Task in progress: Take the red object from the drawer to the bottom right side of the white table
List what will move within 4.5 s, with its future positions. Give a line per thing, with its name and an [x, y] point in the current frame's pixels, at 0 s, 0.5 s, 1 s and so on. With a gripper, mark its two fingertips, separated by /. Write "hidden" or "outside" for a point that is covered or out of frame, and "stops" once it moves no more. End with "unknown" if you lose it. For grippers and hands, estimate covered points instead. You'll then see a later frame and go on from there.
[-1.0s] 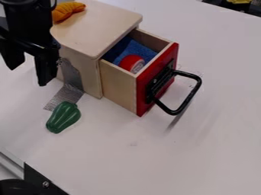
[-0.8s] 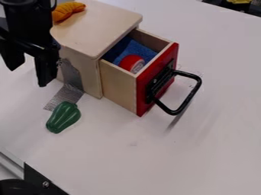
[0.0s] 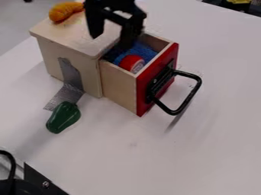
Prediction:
red round object: [132, 66] [132, 66] [132, 66] [138, 69] [150, 77] [141, 74] [123, 60] [92, 54] [63, 142] [71, 156]
wooden drawer with red front: [134, 71] [134, 71] [134, 71] [141, 75] [155, 82] [155, 82] [151, 83] stops
black robot gripper: [96, 37]/[124, 49] [111, 38]/[138, 50] [119, 35]/[144, 50] [122, 58]/[147, 73] [129, 72]/[157, 87] [129, 74]/[151, 84] [110, 62]/[131, 72] [78, 58]/[99, 69] [46, 143]/[65, 158] [51, 161]/[74, 179]

